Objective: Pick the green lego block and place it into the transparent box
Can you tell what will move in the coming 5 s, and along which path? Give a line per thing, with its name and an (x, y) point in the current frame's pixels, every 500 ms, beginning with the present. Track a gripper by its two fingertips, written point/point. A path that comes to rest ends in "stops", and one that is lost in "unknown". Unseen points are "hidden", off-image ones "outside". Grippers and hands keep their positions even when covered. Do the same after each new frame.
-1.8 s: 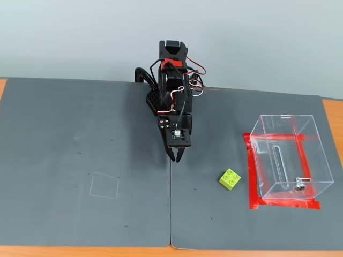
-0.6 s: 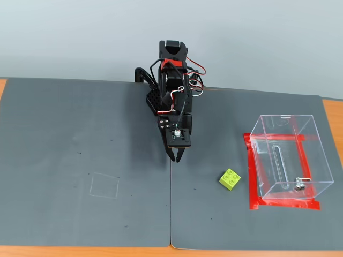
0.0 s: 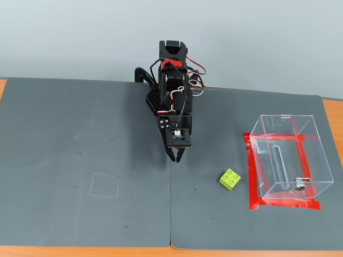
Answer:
gripper: (176, 162)/(176, 162) (176, 162)/(176, 162) (176, 162)/(176, 162) (176, 162)/(175, 162) (193, 157)/(192, 157) (206, 161)/(187, 170) (226, 164)/(208, 179) (235, 164)/(218, 180) (237, 170)/(220, 186) (240, 175)/(223, 191) (238, 175)/(222, 191)

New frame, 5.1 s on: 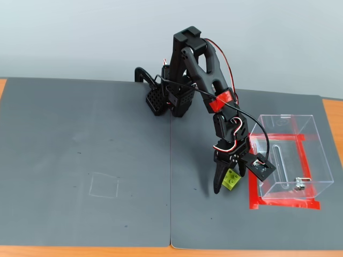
green lego block: (230, 179) (230, 179) (233, 177) (235, 176) (242, 175) (253, 170) (278, 157) (291, 143) (298, 135) (299, 140) (298, 150)
gripper: (238, 175)/(222, 191) (239, 175)/(225, 188) (238, 175)/(229, 183) (239, 175)/(232, 181) (246, 174)/(240, 180) (258, 170)/(251, 176) (284, 159)/(277, 166) (294, 148)/(289, 155) (304, 129)/(301, 137) (303, 132)/(299, 143) (303, 131)/(299, 143)

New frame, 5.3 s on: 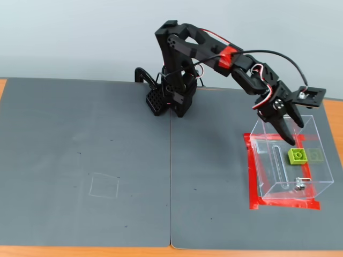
gripper: (303, 130)/(298, 142) (266, 137)/(264, 139) (224, 148)/(224, 148) (201, 161)/(201, 161) (186, 164)/(186, 164) (178, 162)/(178, 162) stops

